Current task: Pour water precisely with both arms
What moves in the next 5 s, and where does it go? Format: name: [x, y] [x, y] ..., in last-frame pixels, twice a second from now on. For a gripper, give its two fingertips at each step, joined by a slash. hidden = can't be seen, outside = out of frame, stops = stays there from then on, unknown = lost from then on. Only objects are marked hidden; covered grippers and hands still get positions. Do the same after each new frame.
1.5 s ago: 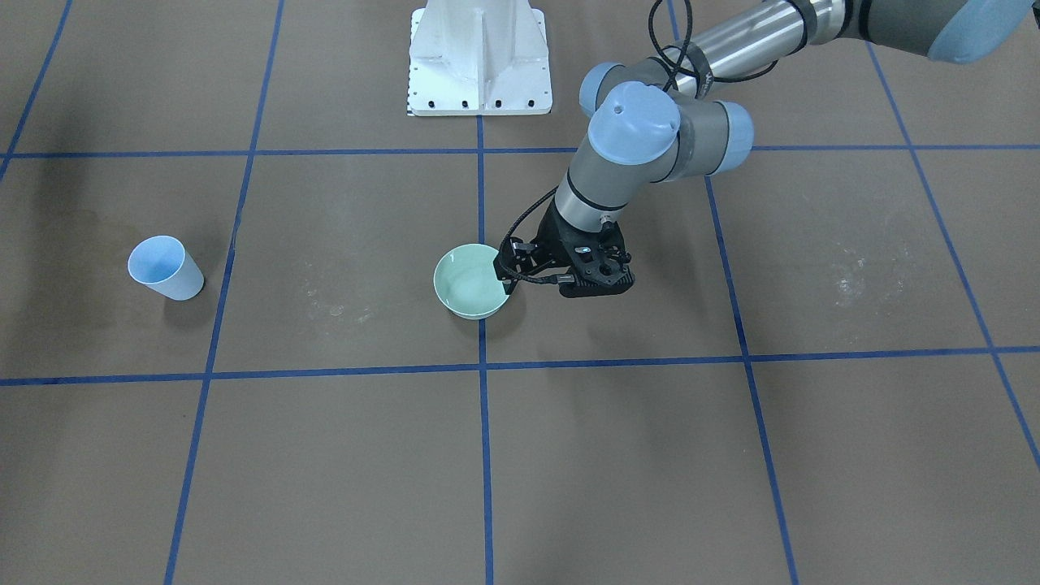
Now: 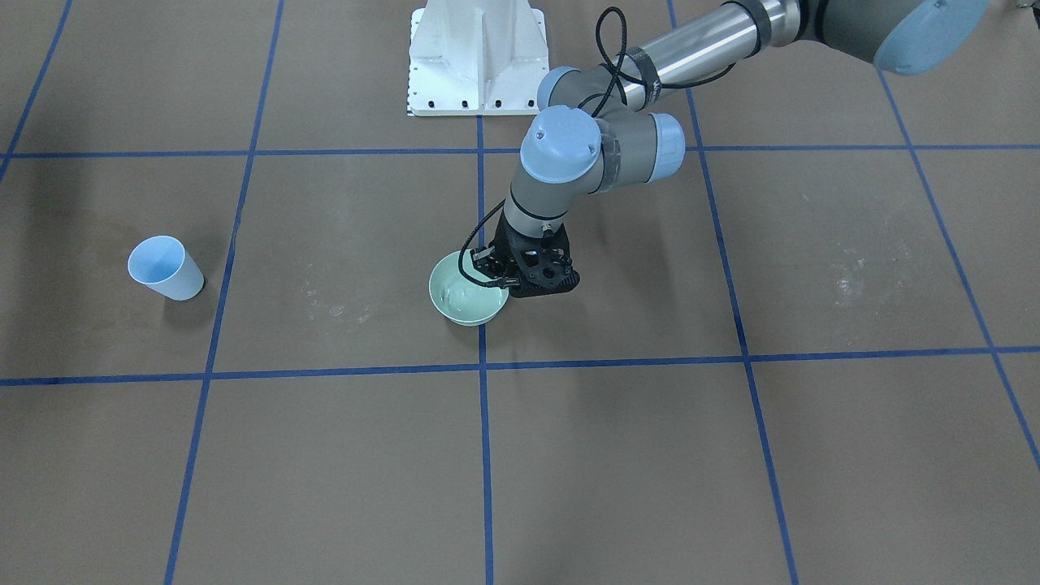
pale green bowl: [468, 288] [541, 272] [615, 256] [717, 235] [765, 234] [814, 233] [838, 240] [856, 249] stops
robot's left gripper: [505, 282]/[503, 282] [519, 276]/[518, 276] [633, 256]/[631, 256] [764, 228]/[763, 228] [819, 220]/[818, 220] [846, 227]/[845, 227] [882, 242]/[881, 243] [886, 246]/[884, 247] [886, 248]/[885, 248] [887, 249]/[886, 249] [896, 248]/[877, 250]

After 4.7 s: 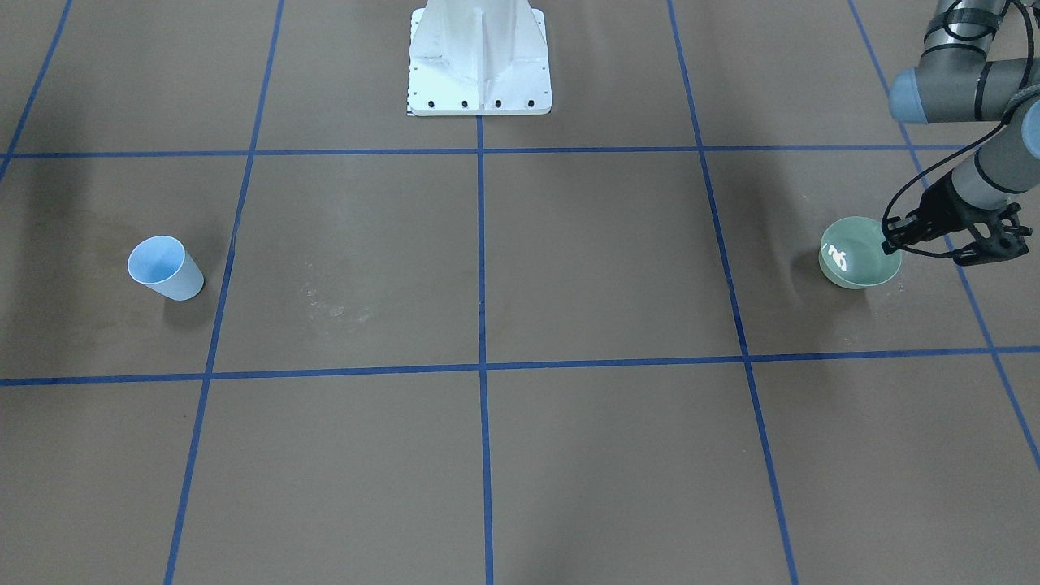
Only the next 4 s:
robot's left gripper: [887, 249]/[886, 249] [900, 247]/[873, 250] [907, 242]/[857, 246] [991, 222]/[924, 221] outside outside outside outside outside

